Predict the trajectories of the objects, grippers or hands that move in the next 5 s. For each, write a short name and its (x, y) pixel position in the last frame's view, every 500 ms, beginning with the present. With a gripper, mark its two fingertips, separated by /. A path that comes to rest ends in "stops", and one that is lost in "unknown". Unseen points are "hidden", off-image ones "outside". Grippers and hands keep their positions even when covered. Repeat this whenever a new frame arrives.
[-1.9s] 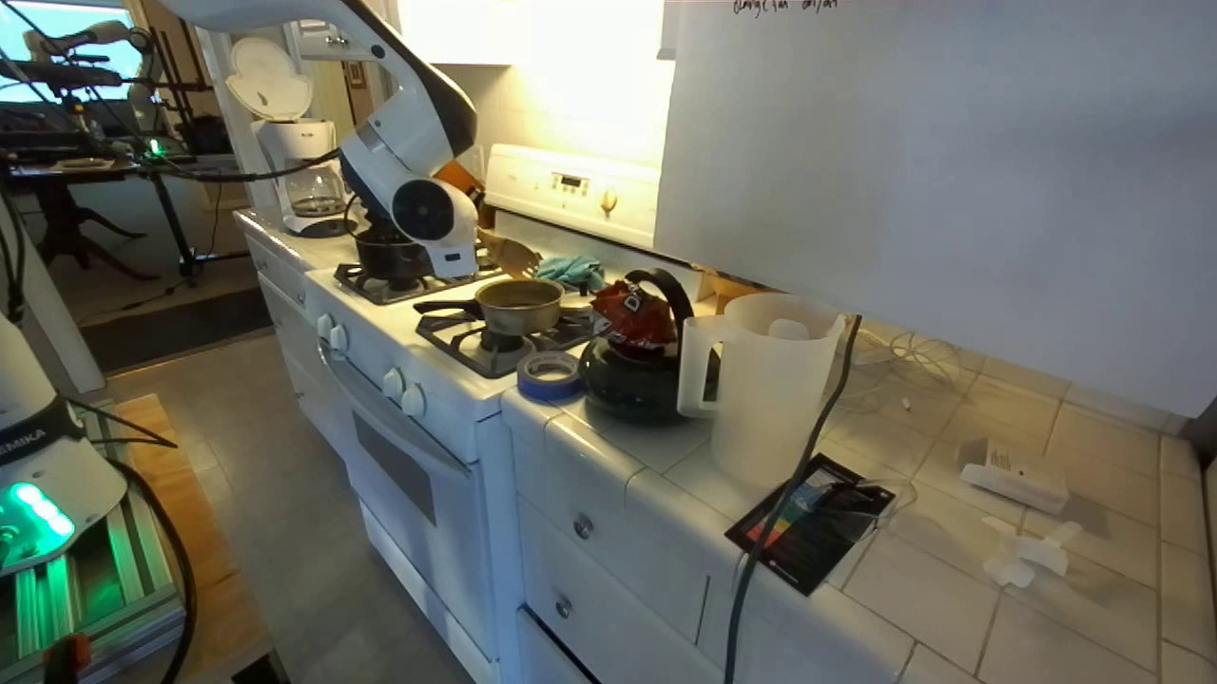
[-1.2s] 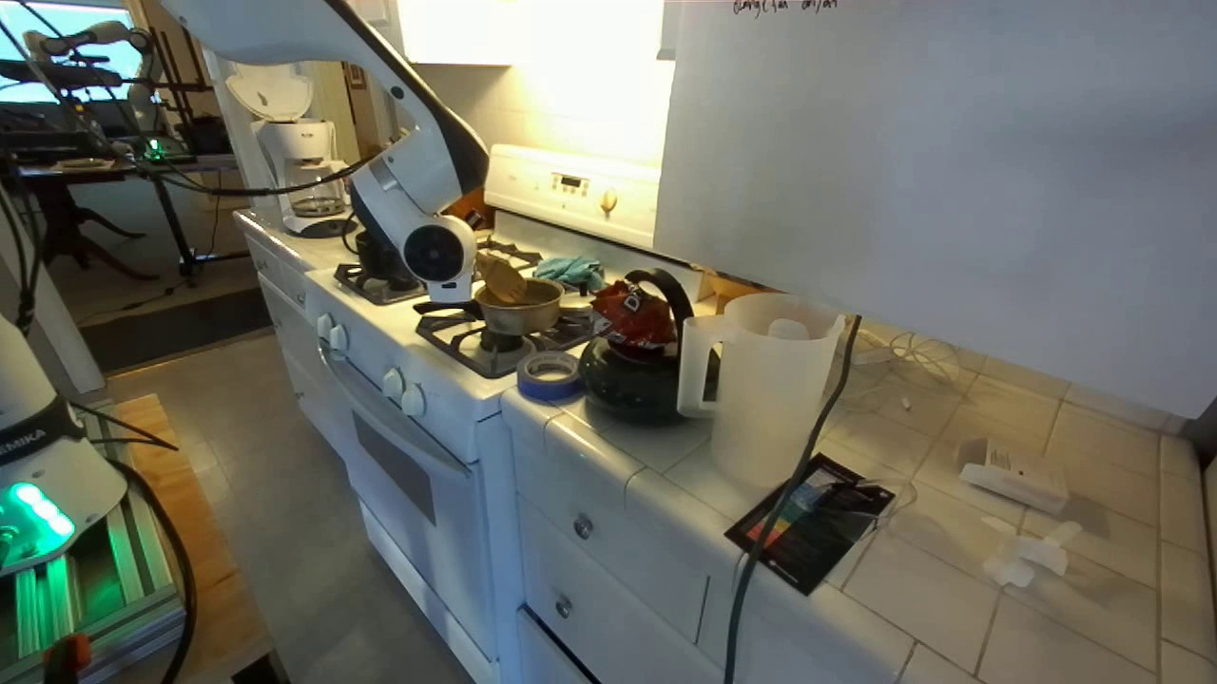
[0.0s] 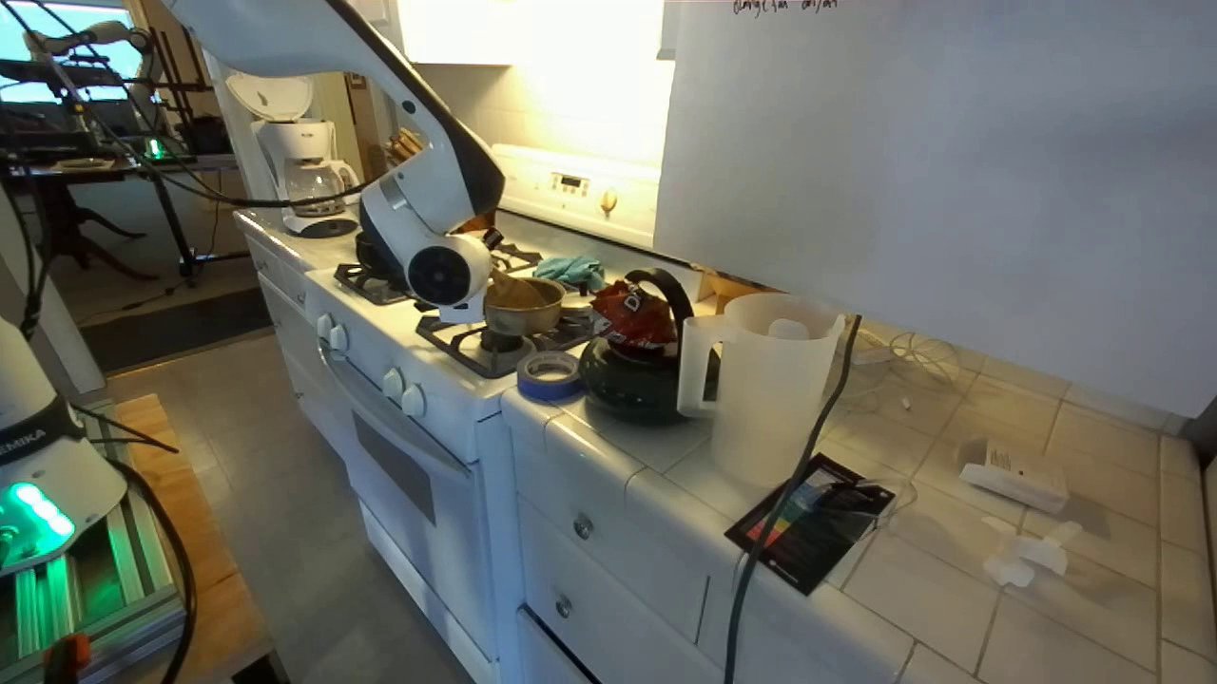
wooden spoon: (487, 272) (505, 270) (498, 270) (486, 271) (487, 272) (501, 270) (503, 270) (494, 276) (486, 271) (466, 255) (442, 267)
gripper: (471, 264)/(480, 256) (487, 257)/(495, 248) (468, 247)/(477, 240) (456, 253)/(466, 246) (464, 261)/(474, 253) (480, 263)/(487, 254) (470, 256)/(476, 246) (450, 262)/(457, 253) (445, 268)/(449, 257) (434, 256)/(434, 245) (423, 281)/(419, 272)

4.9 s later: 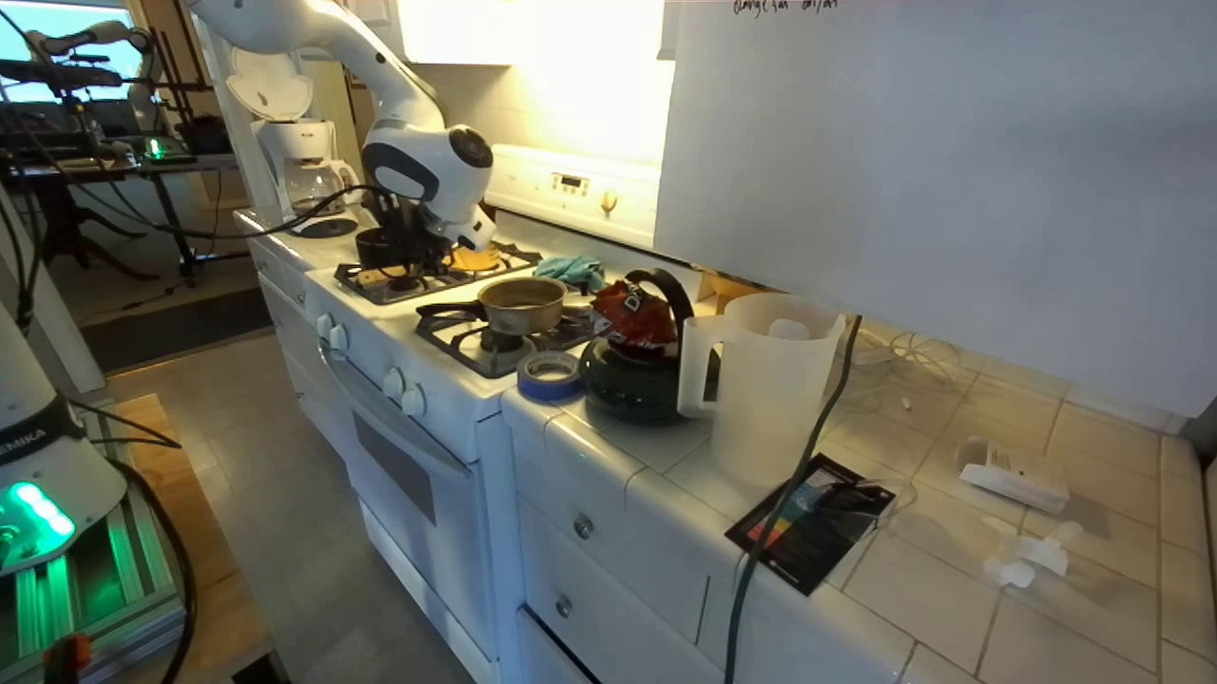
wooden spoon: (441, 266) (447, 277) (452, 288) stops
gripper: (422, 276)/(419, 267) (435, 311)/(428, 304) (455, 296)/(447, 292) (471, 290)/(452, 273) (516, 261)/(493, 238) (555, 256)/(533, 236) (592, 269)/(563, 261) (600, 271)/(569, 265) (600, 281)/(570, 274) (598, 284)/(584, 280) (606, 288)/(593, 284)

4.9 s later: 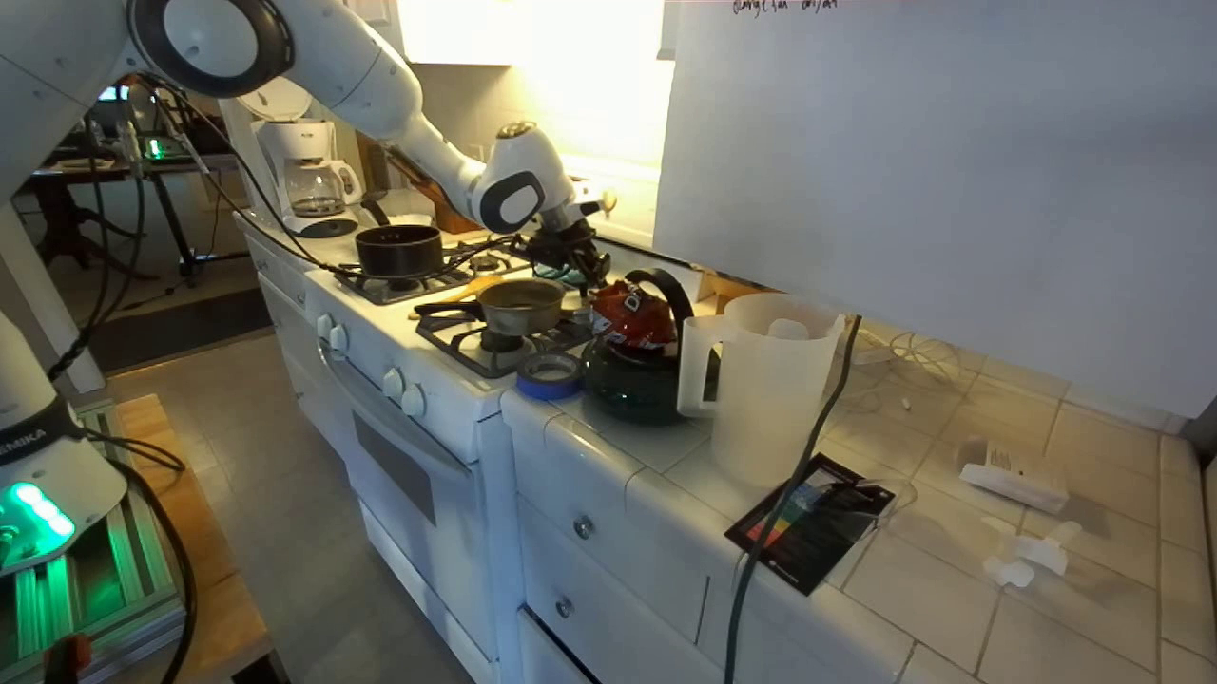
silver pot lid with black knob: (584, 300) (584, 300) (584, 300) (584, 300) (584, 300) (588, 290) (589, 262) (574, 254) (550, 261) (527, 269) (518, 276)
gripper: (604, 287)/(595, 285) (608, 288)/(586, 279) (604, 287)/(582, 274) (590, 288)/(575, 278) (584, 290)/(578, 285) (590, 282)/(585, 278) (595, 249)/(590, 243) (576, 233)/(571, 226) (545, 235)/(542, 229) (525, 251)/(522, 245) (517, 260)/(514, 254)

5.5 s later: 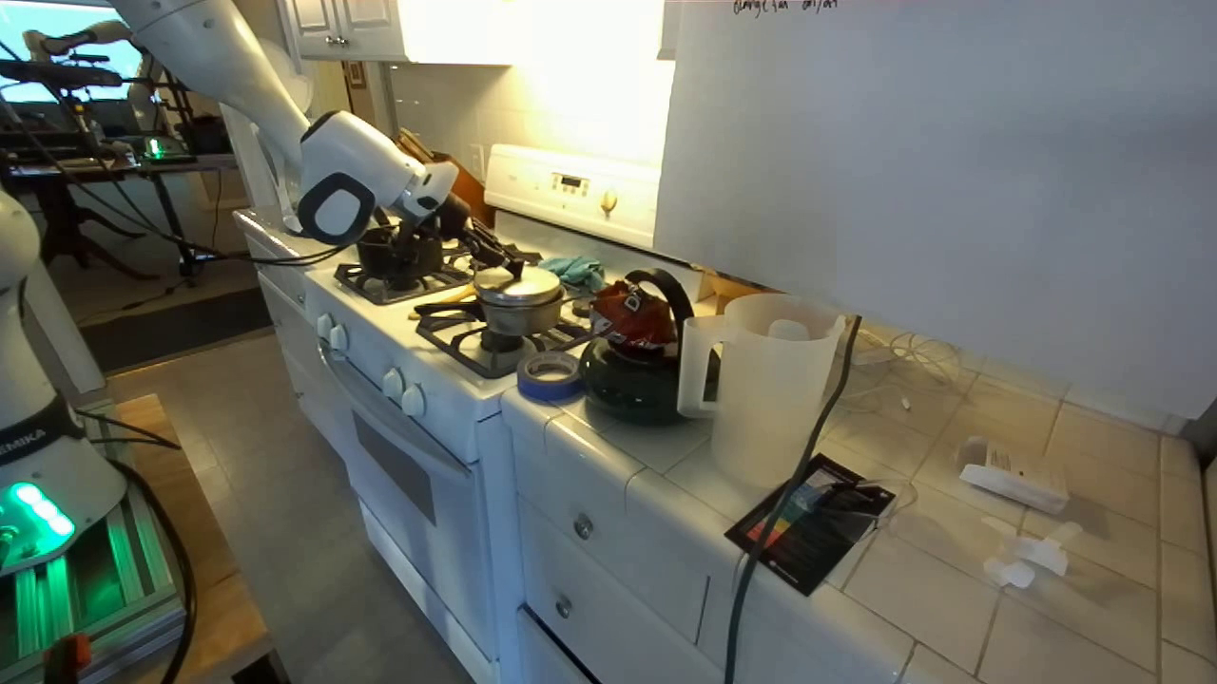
gripper: (517, 268)/(514, 263) (523, 268)/(520, 263) (524, 274)/(521, 268) (525, 268)/(522, 262) (524, 263)/(521, 257) (527, 265)/(524, 260) (522, 266)/(519, 261) (521, 273)/(519, 268) (522, 277)/(517, 266) (502, 259)/(494, 238) (440, 278)/(437, 248)

